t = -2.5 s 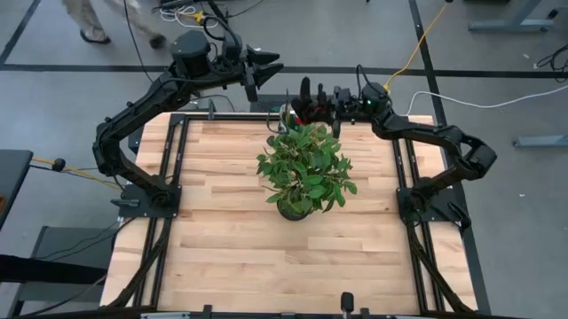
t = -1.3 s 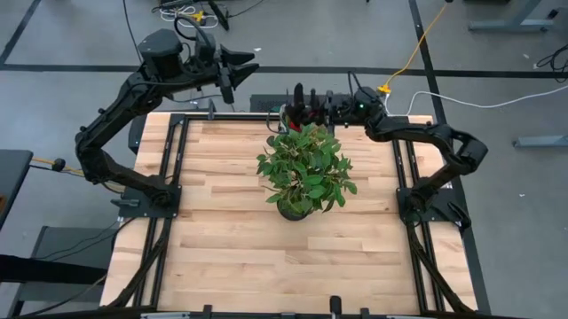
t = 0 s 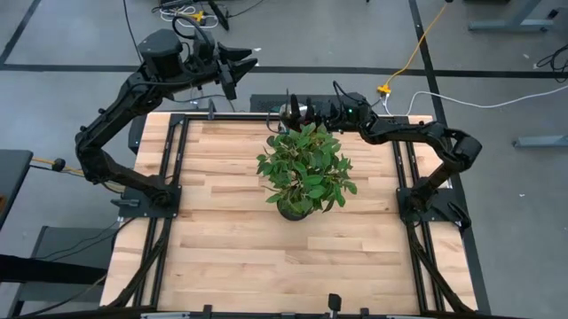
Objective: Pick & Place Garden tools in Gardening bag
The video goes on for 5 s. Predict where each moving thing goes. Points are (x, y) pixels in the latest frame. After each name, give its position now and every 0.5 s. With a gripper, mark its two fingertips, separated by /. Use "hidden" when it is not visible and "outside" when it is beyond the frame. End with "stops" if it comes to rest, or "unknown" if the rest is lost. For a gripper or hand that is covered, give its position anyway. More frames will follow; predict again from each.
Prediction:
robot's right gripper: (300, 124)/(300, 123) (300, 124)/(300, 122) (299, 125)/(300, 121) (299, 127)/(301, 119) (299, 122)/(301, 114) (299, 124)/(301, 115) (299, 125)/(305, 110) (301, 120)/(307, 103) (310, 110)/(316, 91) (314, 114)/(318, 99) (319, 119)/(320, 112)

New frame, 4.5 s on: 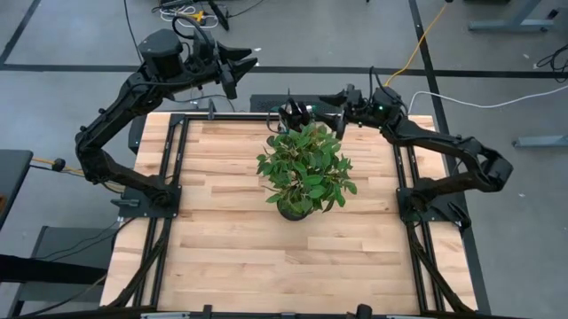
robot's right gripper: (314, 114)/(318, 99) (319, 119)/(320, 112) (316, 129)/(316, 128) (333, 156)/(333, 156) (349, 185)/(349, 185) (358, 197)/(358, 197) (362, 197)/(362, 197) (358, 195)/(358, 195) (356, 188)/(356, 188) stops

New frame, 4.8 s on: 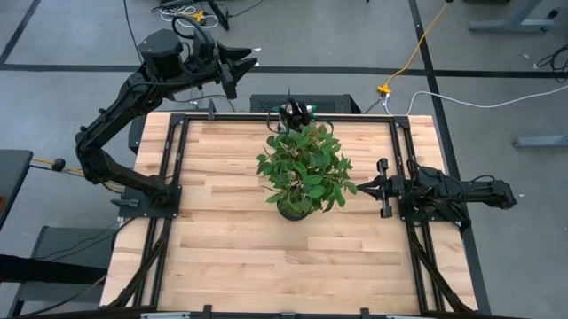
robot's left gripper: (251, 51)/(256, 59) (251, 51)/(256, 59) (249, 52)/(255, 60) (244, 95)/(246, 108) (235, 131)/(231, 146) (237, 150)/(234, 164) (230, 158)/(228, 170) (219, 170)/(217, 181) (217, 173)/(215, 183) (222, 179)/(220, 189) (225, 189)/(222, 199)

